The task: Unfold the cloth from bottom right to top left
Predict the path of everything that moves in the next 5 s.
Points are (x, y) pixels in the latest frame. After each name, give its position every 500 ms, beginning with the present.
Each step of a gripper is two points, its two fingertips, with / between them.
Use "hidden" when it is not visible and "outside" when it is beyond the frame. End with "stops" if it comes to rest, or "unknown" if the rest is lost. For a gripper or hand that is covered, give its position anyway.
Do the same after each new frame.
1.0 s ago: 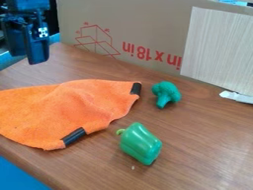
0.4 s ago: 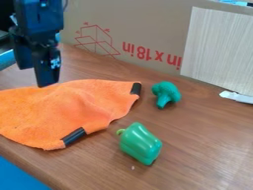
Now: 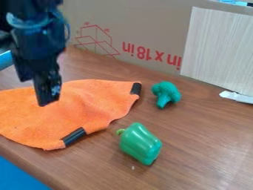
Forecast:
orange cloth with black tabs: (63, 110) (63, 110) (63, 110) (63, 110) (63, 110) (63, 111) (62, 110) (61, 107) (61, 102) (60, 94) (59, 87)
black robot gripper: (26, 80)/(48, 104) (37, 99)/(57, 125) (47, 119)/(67, 147) (58, 126)/(79, 154) (62, 123)/(81, 150) (68, 133)/(78, 146) (64, 133)/(69, 136) (55, 112)/(60, 115) (53, 85)/(58, 87) (52, 61)/(56, 63) (55, 48)/(59, 50)

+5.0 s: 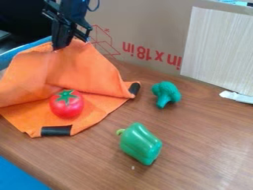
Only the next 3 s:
orange cloth with black tabs: (59, 87) (60, 87) (61, 84) (62, 84) (63, 86) (65, 88) (66, 90)
black robot gripper: (55, 48)/(59, 50) (60, 50)/(65, 52) (67, 45)/(71, 47) (70, 44)/(74, 46) (70, 41)/(77, 45) (69, 37)/(80, 43) (69, 34)/(82, 42)

